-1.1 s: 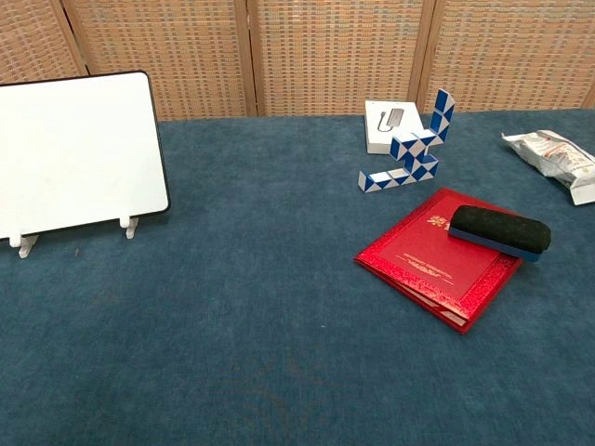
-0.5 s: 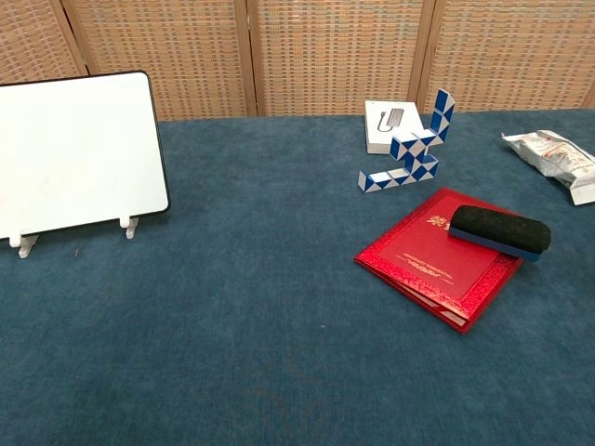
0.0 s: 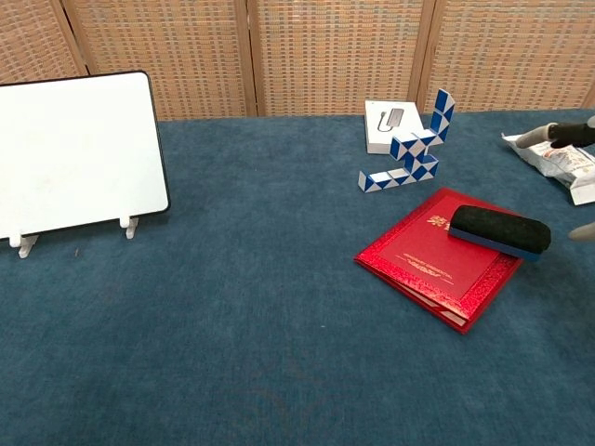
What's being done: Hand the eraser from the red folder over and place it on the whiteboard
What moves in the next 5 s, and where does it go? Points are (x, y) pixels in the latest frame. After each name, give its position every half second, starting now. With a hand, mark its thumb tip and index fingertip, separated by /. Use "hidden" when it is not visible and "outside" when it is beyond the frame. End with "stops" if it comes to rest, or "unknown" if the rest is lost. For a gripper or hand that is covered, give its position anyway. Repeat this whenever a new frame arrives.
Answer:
black and blue eraser: (499, 232) (499, 232) (499, 231) (448, 216) (336, 236) (252, 275) (248, 280) stops
left robot hand: outside outside outside outside outside outside outside outside (45, 255)/(81, 143) (171, 291)/(228, 196) (240, 302)/(279, 241)
right robot hand: (570, 235)/(517, 144) (514, 242)/(479, 163) (496, 248)/(482, 198) (446, 237)/(431, 191) (338, 261)/(319, 213) (250, 290)/(229, 226) (297, 221)/(261, 125) (382, 133)/(337, 25) outside outside outside

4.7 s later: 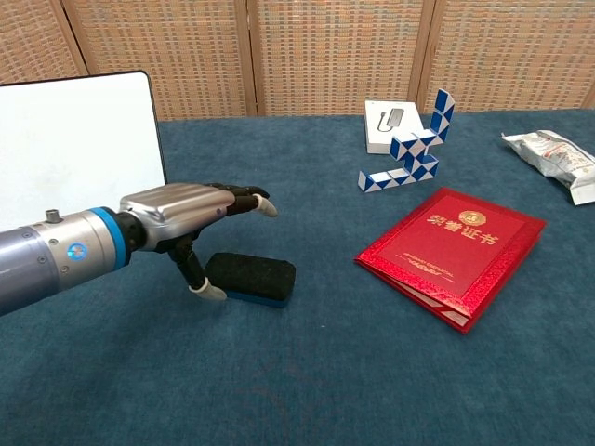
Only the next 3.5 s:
black and blue eraser: (248, 280) (248, 280) (168, 201) (89, 137) (33, 134) (43, 141) stops
left robot hand: (225, 297)/(276, 215) (250, 306)/(282, 259) (176, 227)/(195, 180) (102, 162)/(110, 114) (47, 155)/(50, 99) (56, 150)/(48, 53) (42, 116)/(0, 19) outside

